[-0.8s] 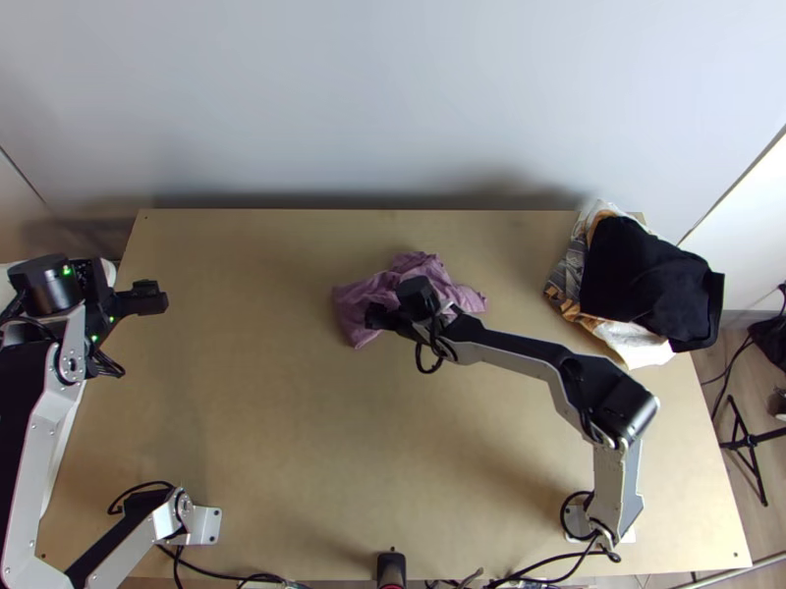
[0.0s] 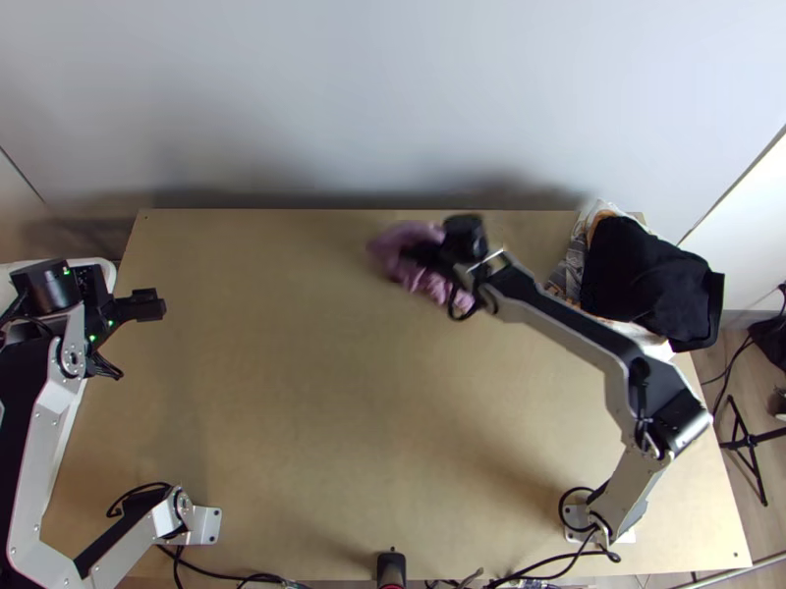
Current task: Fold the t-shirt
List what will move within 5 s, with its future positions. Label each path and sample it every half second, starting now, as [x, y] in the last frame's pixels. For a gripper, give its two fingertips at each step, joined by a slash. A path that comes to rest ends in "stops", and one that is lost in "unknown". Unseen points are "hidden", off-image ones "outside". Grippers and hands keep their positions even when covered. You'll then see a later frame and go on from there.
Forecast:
pink t-shirt: [424, 261] [489, 200] [602, 139] [703, 154] [765, 197] [757, 229] [721, 242] [685, 255] [677, 271] [675, 287] [673, 296]
robot's left gripper: [100, 298]/[152, 293] [103, 302]/[153, 296] [121, 305]/[169, 299] [127, 311]/[174, 305] [139, 317]/[185, 312] [136, 324]/[182, 320] [131, 327]/[177, 324] [136, 331]/[182, 328] [129, 341]/[176, 337] [127, 349]/[175, 345] [132, 355]/[179, 350]
robot's right gripper: [415, 243]/[418, 244] [484, 172]/[486, 173] [601, 106]/[604, 107] [723, 107]/[726, 109] outside [752, 213]/[757, 214] [690, 262]/[694, 264] [658, 231]/[661, 233] [623, 252]/[625, 254] [619, 252]/[657, 277] [604, 289]/[648, 311]

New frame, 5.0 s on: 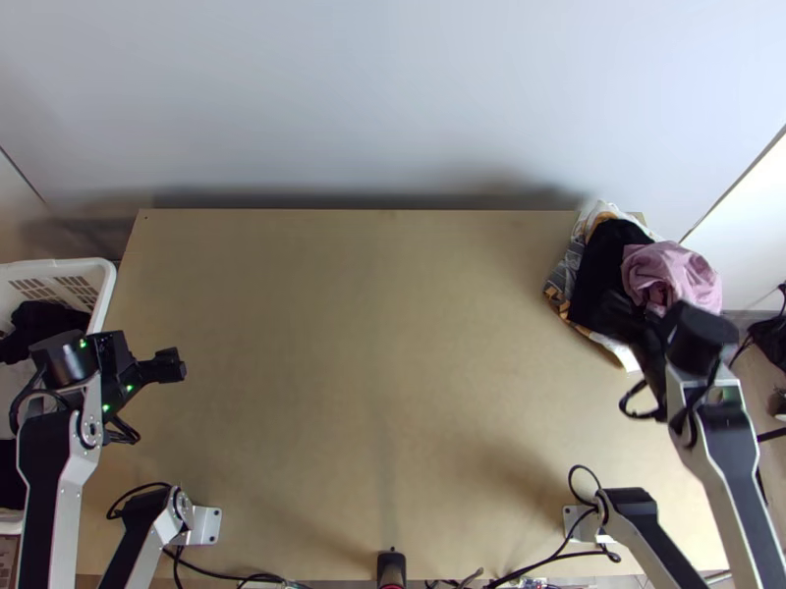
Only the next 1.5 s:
robot's left gripper: [132, 355]/[179, 350] [140, 330]/[182, 322] [165, 340]/[203, 337] [195, 358]/[230, 362]
robot's right gripper: [604, 289]/[648, 311] [633, 327]/[672, 351] [630, 345]/[674, 360] [577, 357]/[618, 354]

